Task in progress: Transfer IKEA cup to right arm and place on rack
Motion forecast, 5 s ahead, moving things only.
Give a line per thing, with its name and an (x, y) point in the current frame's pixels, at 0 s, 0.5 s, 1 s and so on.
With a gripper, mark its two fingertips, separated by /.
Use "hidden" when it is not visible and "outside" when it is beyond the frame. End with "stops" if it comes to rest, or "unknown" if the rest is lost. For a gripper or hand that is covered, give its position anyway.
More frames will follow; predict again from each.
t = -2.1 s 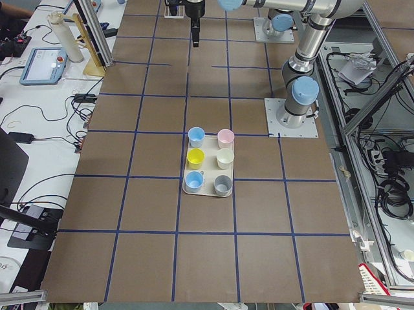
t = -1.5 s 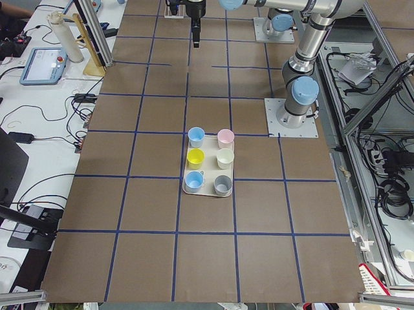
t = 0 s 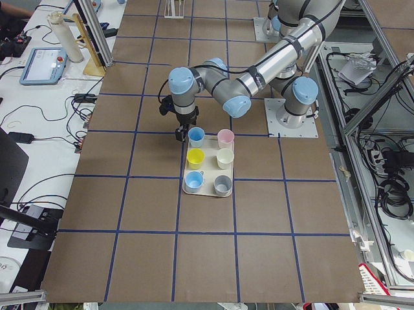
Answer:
light blue plastic cup: (196, 137) (196, 137) (196, 137) (196, 137) (196, 137) (197, 137) (197, 122) (195, 100) (193, 78) (193, 47) (194, 10)
robot's left gripper: (185, 141)/(194, 126) (182, 148)/(191, 133) (184, 148)/(193, 134) (187, 148)/(196, 134) (189, 147)/(196, 136) (192, 146)/(197, 138) (194, 142)/(195, 142) (193, 130)/(193, 129) (189, 94)/(189, 93) (190, 54)/(190, 54) (194, 18)/(194, 17)

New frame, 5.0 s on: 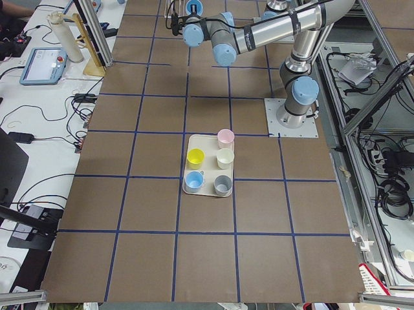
robot's left gripper: (194, 16)/(194, 16) (200, 2)/(200, 1) outside outside outside outside outside outside outside outside outside

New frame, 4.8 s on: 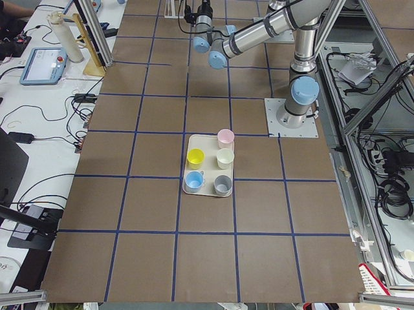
robot's left gripper: outside outside (192, 24)/(189, 7) (185, 54)/(183, 36) (180, 75)/(178, 59) (183, 63)/(183, 50) (186, 55)/(186, 43) (190, 55)/(189, 42) (193, 53)/(191, 40) stops

